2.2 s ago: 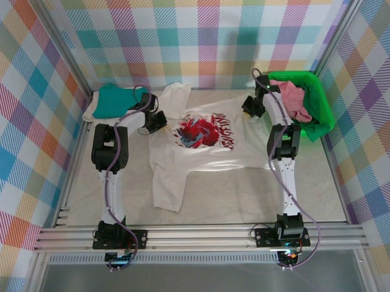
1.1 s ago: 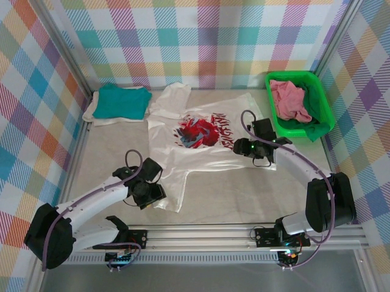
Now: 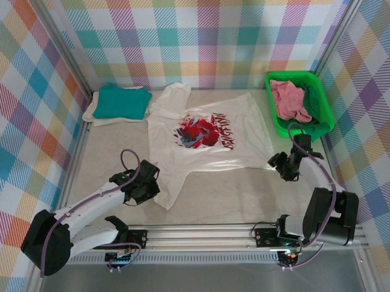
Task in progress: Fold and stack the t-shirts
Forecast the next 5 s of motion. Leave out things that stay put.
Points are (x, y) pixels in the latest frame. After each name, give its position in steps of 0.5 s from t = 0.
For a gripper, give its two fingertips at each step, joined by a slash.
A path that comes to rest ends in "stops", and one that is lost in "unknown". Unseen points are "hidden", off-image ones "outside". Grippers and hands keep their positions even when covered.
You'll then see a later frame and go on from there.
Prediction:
robot's left gripper: (152, 192)/(152, 192) (150, 193)/(150, 193) (149, 191)/(149, 190) (132, 181)/(132, 181) (120, 171)/(120, 171) (127, 155)/(127, 155) (136, 134)/(136, 134) (144, 123)/(145, 123) (144, 105)/(160, 105) (139, 143)/(151, 139) (142, 141)/(148, 139)
robot's right gripper: (271, 164)/(279, 173) (266, 162)/(273, 170) (270, 167)/(270, 167) (272, 165)/(272, 165) (270, 169)/(270, 169) (268, 156)/(268, 156) (267, 148)/(267, 148) (262, 142)/(263, 142) (256, 125)/(262, 129) (234, 136)/(241, 138) (230, 136)/(237, 138)

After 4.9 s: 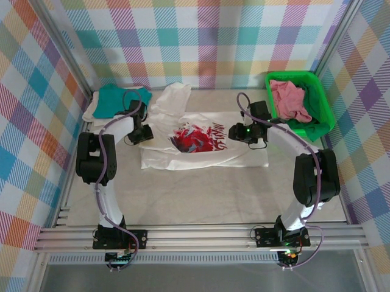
white t-shirt with red graphic: (200, 134) (200, 134) (200, 134) (200, 134) (200, 134) (200, 134) (200, 134) (196, 136) (196, 138) (197, 141) (197, 143)
robot's left gripper: (141, 141)/(149, 138) (145, 138)/(145, 138) (156, 116)/(156, 116) (178, 111)/(182, 112) (151, 126)/(162, 124) (141, 167)/(152, 163) (146, 161)/(146, 161) (140, 165)/(140, 165) (141, 177)/(142, 177) (133, 164)/(143, 158) (151, 153)/(160, 151)
robot's right gripper: (230, 136)/(237, 137) (230, 136)/(237, 138) (230, 135)/(237, 137) (229, 135)/(236, 137) (224, 132)/(231, 134) (227, 138)/(234, 141) (236, 145)/(243, 149) (244, 151)/(251, 157) (249, 157)/(256, 164) (253, 139)/(261, 145) (261, 157)/(269, 163)

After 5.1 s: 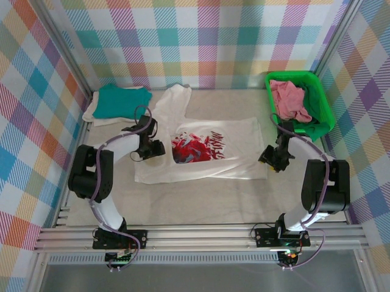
white t-shirt with red graphic: (197, 144) (197, 143) (196, 142) (196, 143) (196, 145) (196, 146) (198, 153) stops
robot's left gripper: (152, 155)/(161, 153) (150, 154)/(159, 151) (151, 153)/(159, 150) (151, 152)/(159, 149) (151, 152)/(159, 149) (150, 157)/(159, 154) (149, 173)/(160, 169) (152, 83)/(164, 80) (156, 97)/(168, 95) (158, 101)/(167, 97) (170, 96)/(170, 96)
robot's right gripper: (262, 162)/(270, 167) (260, 169)/(266, 173) (261, 174)/(262, 174) (267, 174)/(267, 174) (268, 185)/(271, 188) (238, 149)/(243, 151) (232, 128)/(238, 130) (230, 116)/(238, 119) (224, 121)/(232, 124) (223, 126)/(230, 129) (231, 120)/(238, 124)

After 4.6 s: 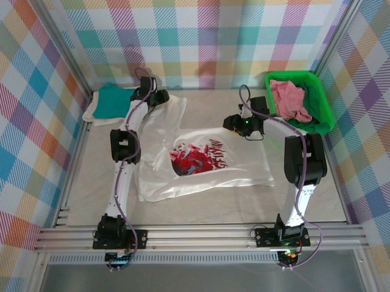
robot's left gripper: (159, 100)/(167, 97) (170, 95)/(171, 95) (170, 89)/(170, 88) (169, 82)/(169, 82) (169, 82)/(169, 82) (167, 79)/(167, 79) (164, 76)/(164, 76) (156, 90)/(156, 90) (149, 93)/(149, 93) (143, 108)/(143, 108) (137, 135)/(137, 135)
robot's right gripper: (224, 126)/(231, 129) (235, 115)/(242, 119) (244, 113)/(254, 116) (247, 120)/(258, 123) (248, 122)/(254, 124) (252, 121)/(252, 121) (253, 115)/(254, 115) (255, 122)/(255, 122) (254, 120)/(255, 120) (256, 120)/(256, 120) (258, 132)/(258, 132)

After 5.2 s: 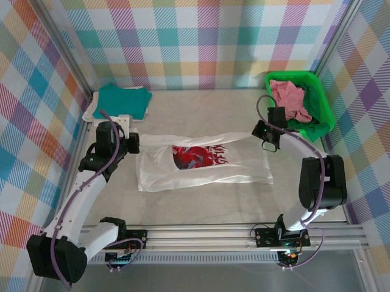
robot's left gripper: (136, 135)/(136, 135) (143, 154)/(143, 154) (143, 163)/(143, 163) (142, 164)/(143, 164) (141, 162)/(141, 162) (142, 161)/(142, 161) (142, 160)/(142, 160) (138, 154)/(138, 154) (134, 147)/(134, 147) (139, 158)/(139, 158) (146, 168)/(147, 168)
robot's right gripper: (259, 130)/(259, 130) (261, 139)/(266, 142) (250, 139)/(258, 142) (254, 146)/(258, 148) (258, 140)/(259, 140) (254, 147)/(262, 151) (256, 146)/(256, 147) (264, 121)/(265, 121) (267, 121)/(267, 121) (269, 139)/(269, 139) (266, 149)/(268, 151)

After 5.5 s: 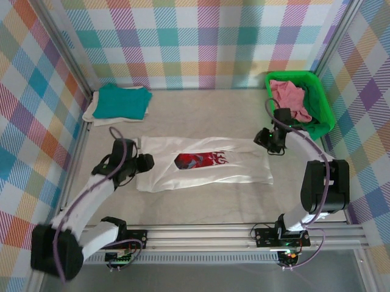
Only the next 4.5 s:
robot's left gripper: (144, 162)/(151, 161) (134, 162)/(145, 158) (144, 159)/(144, 159) (153, 165)/(154, 165) (179, 179)/(183, 180) (156, 153)/(159, 153) (166, 139)/(166, 138) (193, 105)/(194, 104) (182, 94)/(186, 93) (172, 119)/(175, 118)
robot's right gripper: (257, 141)/(264, 146) (240, 139)/(248, 142) (240, 137)/(248, 140) (240, 133)/(248, 136) (238, 133)/(246, 136) (221, 133)/(223, 133) (223, 143)/(224, 143) (216, 163)/(218, 164) (217, 138)/(222, 139) (207, 122)/(213, 122)

